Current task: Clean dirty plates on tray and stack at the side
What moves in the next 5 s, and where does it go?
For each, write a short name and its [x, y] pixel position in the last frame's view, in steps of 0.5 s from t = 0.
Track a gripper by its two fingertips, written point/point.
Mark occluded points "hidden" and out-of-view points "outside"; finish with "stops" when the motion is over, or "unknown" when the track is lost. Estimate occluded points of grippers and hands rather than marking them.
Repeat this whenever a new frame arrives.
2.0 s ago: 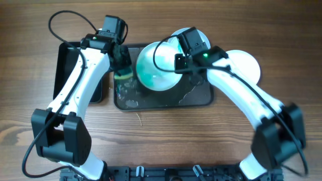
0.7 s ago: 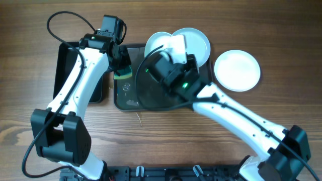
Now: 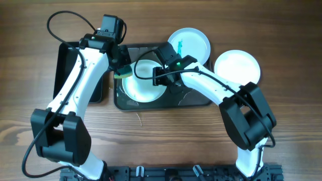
white plate with green smear: [144, 81] [144, 81] [144, 81] [142, 74] [144, 72] [144, 72] [144, 72] [144, 74] [148, 77] [163, 68] [172, 53]
green and yellow sponge: [123, 72] [124, 71] [124, 71] [124, 71] [131, 79] [134, 80] [140, 78] [134, 82] [125, 72] [121, 69] [122, 69]
robot's left gripper: [119, 63]/[119, 63] [120, 61]/[120, 61] [120, 61]/[120, 61] [120, 62]/[120, 62] [127, 72]/[127, 72] [130, 75]/[131, 75] [140, 74]/[140, 74] [128, 80]/[128, 79] [123, 61]/[123, 61] [117, 60]/[117, 60] [117, 60]/[117, 60]
robot's right gripper: [155, 80]/[169, 81] [163, 67]/[173, 67] [163, 74]/[165, 74] [164, 77]/[164, 77] [165, 77]/[165, 77] [165, 76]/[165, 77] [165, 76]/[166, 76] [165, 77]/[165, 77] [168, 80]/[168, 80] [191, 66]/[191, 66] [194, 54]/[194, 54]

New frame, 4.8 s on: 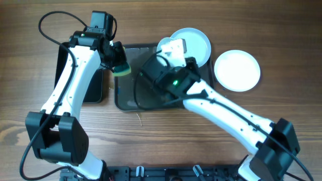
white plate with green smear: [169, 56] [178, 48] [168, 66] [195, 56] [233, 64] [237, 70] stops
white plate with green streak: [189, 49] [189, 49] [189, 49] [189, 49] [189, 49] [189, 49] [189, 49] [189, 49] [189, 49] [185, 56] [174, 66]
robot's right gripper: [194, 58]/[194, 58] [194, 50]/[194, 50] [185, 58]/[185, 58] [215, 56]/[215, 56] [265, 73]/[265, 73] [254, 75]/[262, 82] [228, 36]/[238, 42] [202, 58]/[205, 60] [204, 62]/[207, 64] [205, 65]/[205, 66] [194, 75]/[194, 75]

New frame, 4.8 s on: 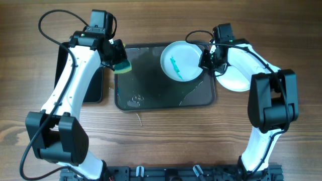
white plate with green streak: [182, 61] [162, 72] [150, 79] [151, 79] [150, 74] [147, 73] [144, 74] [143, 75] stops
green and yellow sponge: [122, 67] [122, 67] [122, 67] [122, 67] [123, 67] [133, 72] [146, 77] [147, 78] [139, 79] stops
robot's left gripper: [118, 58]/[118, 57] [118, 58]/[118, 58] [118, 57]/[118, 57] [118, 57]/[118, 57] [118, 57]/[118, 57] [131, 63]/[131, 63] [141, 72]/[141, 72] [150, 75]/[150, 75] [126, 72]/[126, 72] [152, 73]/[152, 73] [137, 70]/[137, 70]
robot's right gripper: [202, 69]/[202, 70] [177, 74]/[186, 76] [174, 64]/[183, 62] [170, 72]/[174, 71] [174, 75]/[174, 75] [166, 78]/[166, 78] stops

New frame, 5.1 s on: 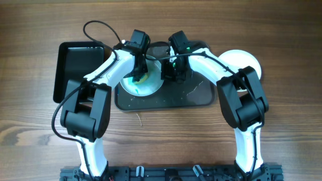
white plate with green streak: [141, 76] [141, 77] [143, 78] [154, 73] [177, 57] [177, 54] [171, 54] [157, 75] [151, 80] stops
green and yellow sponge: [140, 77] [145, 81] [145, 82] [132, 74] stops
robot's left gripper: [133, 71]/[133, 71] [140, 79]/[140, 79] [143, 75]/[143, 75] [129, 67]/[129, 67] stops
robot's right gripper: [163, 79]/[163, 80] [163, 81]/[163, 81] [163, 81]/[163, 81] [178, 77]/[178, 77] [207, 55]/[207, 55] [202, 47]/[202, 47] [194, 56]/[195, 56] [179, 76]/[179, 76] [169, 70]/[177, 70] [169, 70]/[174, 68] [170, 70]/[173, 69]

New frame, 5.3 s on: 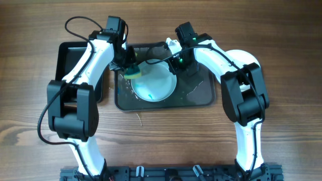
white plate with green streak: [153, 80] [153, 71] [155, 70] [155, 69] [156, 68] stops
green and yellow sponge: [133, 72] [132, 72] [145, 77] [149, 78] [157, 73] [154, 72] [150, 74] [156, 74] [151, 80] [152, 81] [148, 80]
robot's left gripper: [130, 65]/[130, 65] [130, 65]/[130, 65] [143, 66]/[143, 66] [140, 70]/[140, 70] [155, 69]/[155, 69] [137, 62]/[137, 62] [147, 69]/[147, 69] [152, 70]/[152, 70] [141, 75]/[141, 75] [157, 78]/[157, 78] [137, 79]/[137, 79]
robot's right gripper: [171, 71]/[171, 71] [175, 77]/[176, 77] stops

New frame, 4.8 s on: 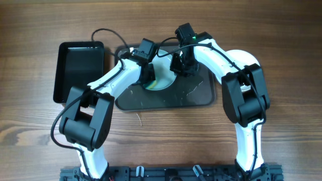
white plate with green streak: [157, 69] [159, 70] [165, 68] [186, 57] [195, 49] [194, 57] [197, 57] [230, 62] [237, 69] stops
green and yellow sponge: [150, 82] [145, 78] [139, 74] [136, 72] [135, 72] [135, 72] [135, 72] [135, 72] [131, 73] [112, 78] [86, 84]
robot's left gripper: [142, 78]/[142, 78] [136, 73]/[136, 73] [134, 65]/[134, 65] [130, 63]/[130, 63] [130, 63]/[130, 63] [130, 63]/[130, 63] [130, 63]/[130, 63] [130, 63]/[130, 63] [130, 63]/[130, 63] [102, 71]/[102, 71] [73, 75]/[79, 73]
robot's right gripper: [177, 75]/[177, 75] [176, 76]/[176, 76] [188, 71]/[188, 71] [213, 51]/[213, 51] [209, 48]/[210, 48] [213, 52]/[213, 52] [217, 58]/[217, 58] [262, 67]/[262, 67] [256, 73]/[264, 80] [237, 66]/[245, 72] [233, 66]/[241, 71]

